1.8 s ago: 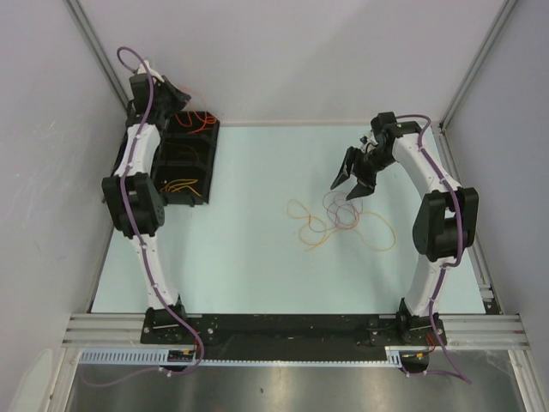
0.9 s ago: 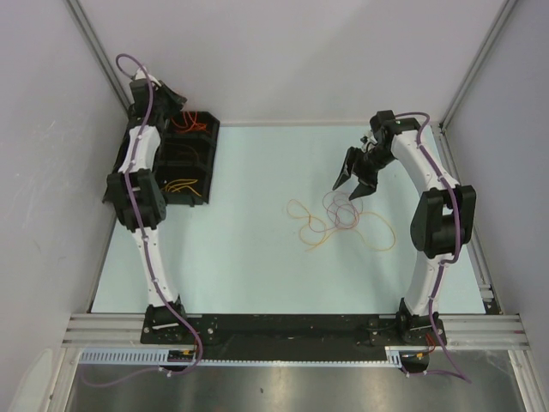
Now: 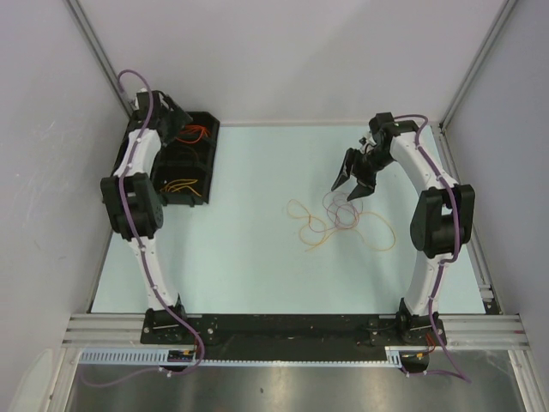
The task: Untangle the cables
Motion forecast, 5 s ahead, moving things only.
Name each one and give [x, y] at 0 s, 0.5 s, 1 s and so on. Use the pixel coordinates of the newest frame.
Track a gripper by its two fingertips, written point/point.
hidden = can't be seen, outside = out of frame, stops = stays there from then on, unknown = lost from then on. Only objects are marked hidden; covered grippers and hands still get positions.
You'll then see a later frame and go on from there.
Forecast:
yellow cable: [337, 227] [337, 227] [337, 227] [337, 227] [337, 226] [336, 219] [319, 180] [251, 126] [162, 70] [97, 61] [101, 86]
pink cable: [339, 212] [339, 212] [339, 212] [339, 212] [339, 212] [339, 210] [338, 199] [336, 194] [323, 191] stops
robot's left gripper: [176, 136]/[191, 120] [186, 140]/[201, 126] [250, 172]/[270, 168] [276, 203]/[295, 204] [284, 212]/[298, 213] [296, 194]/[296, 194] [272, 121]/[272, 121] [192, 72]/[192, 72] outside outside [11, 1]/[11, 1]
robot's right gripper: [333, 190]/[347, 199] [333, 191]/[346, 200] [330, 190]/[344, 200] [326, 197]/[339, 207] [328, 201]/[342, 211] [328, 201]/[341, 210] [324, 199]/[337, 209] [317, 200]/[330, 209] [315, 198]/[328, 207] [319, 197]/[332, 206] [322, 200]/[337, 209]

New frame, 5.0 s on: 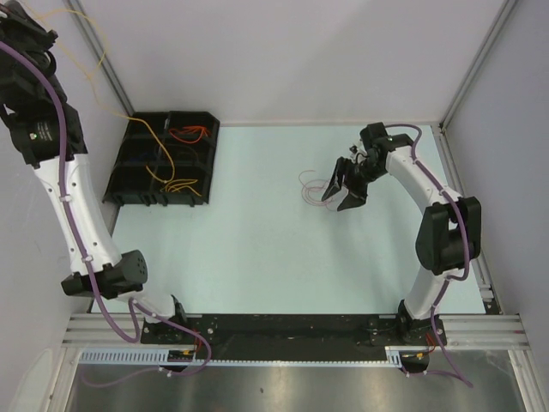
yellow cable: [103, 86] [79, 84] [81, 93] [110, 128] [124, 155] [126, 172] [123, 178] [123, 182] [123, 179] [125, 175] [129, 180]
robot's left gripper: [12, 0]/[12, 0] outside [19, 21]/[19, 21] [57, 56]/[57, 56] [80, 124]/[80, 124] [71, 151]/[71, 151] [58, 165]/[58, 165] [55, 169]/[55, 169] [67, 163]/[67, 163] [76, 157]/[76, 157] [101, 174]/[101, 174]
robot's right gripper: [323, 200]/[337, 209] [308, 199]/[323, 206] [305, 199]/[321, 205] [306, 199]/[322, 205] [304, 205]/[320, 210] [300, 208]/[316, 213] [299, 209]/[315, 214] [299, 210]/[315, 215] [294, 212]/[310, 217] [300, 213]/[316, 217] [300, 211]/[316, 216]

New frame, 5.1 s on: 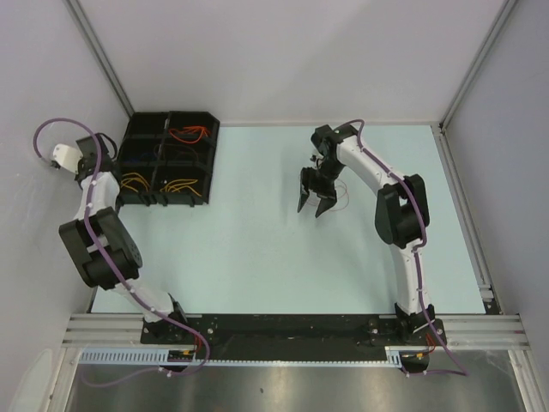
pink cable: [323, 191] [323, 191] [323, 191] [323, 191] [323, 191] [323, 191] [323, 191] [323, 191] [321, 191] [309, 183] [271, 128]
robot's left gripper: [104, 174]/[104, 174] [113, 181]/[121, 162] [149, 148]/[166, 129] [231, 133]/[254, 123] [277, 168]/[301, 166] [290, 180]/[312, 183] [290, 188]/[312, 195] [294, 188]/[313, 195] [302, 190]/[302, 190] [288, 178]/[288, 178] [251, 123]/[251, 123]
robot's right gripper: [300, 211]/[316, 216] [301, 210]/[317, 215] [304, 203]/[319, 209] [340, 193]/[354, 203] [350, 201]/[365, 212] [355, 209]/[370, 220] [355, 211]/[370, 223] [355, 211]/[370, 223] [353, 213]/[368, 224] [342, 210]/[357, 221] [338, 205]/[352, 215]

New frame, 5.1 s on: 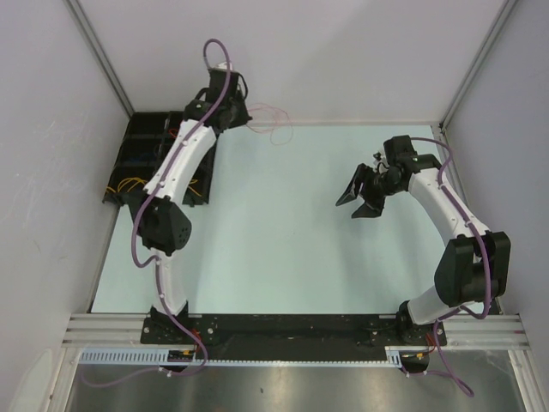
pink cable: [267, 122] [218, 106] [162, 123] [147, 129] [140, 137] [138, 147] [135, 158] stops
robot's left gripper: [244, 118]/[244, 118] [196, 105]/[196, 105] [136, 117]/[136, 117] [119, 130]/[119, 130] [114, 140]/[114, 140] [104, 149]/[118, 124] [118, 165]/[132, 141] [121, 178]/[138, 153] [145, 196]/[170, 177] [161, 200]/[190, 192] [170, 206]/[198, 201]
robot's right gripper: [338, 204]/[352, 215] [342, 201]/[355, 212] [337, 201]/[350, 213] [330, 208]/[344, 218] [341, 205]/[354, 217] [352, 204]/[366, 216] [352, 205]/[365, 217] [343, 206]/[357, 216] [340, 207]/[355, 216] [333, 213]/[349, 218] [355, 195]/[383, 200]

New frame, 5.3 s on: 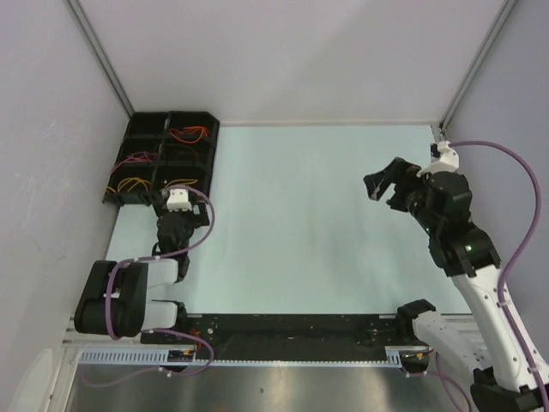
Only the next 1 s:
robot's right gripper: [366, 177]/[394, 185] [365, 193]/[392, 205] [369, 201]/[398, 206]

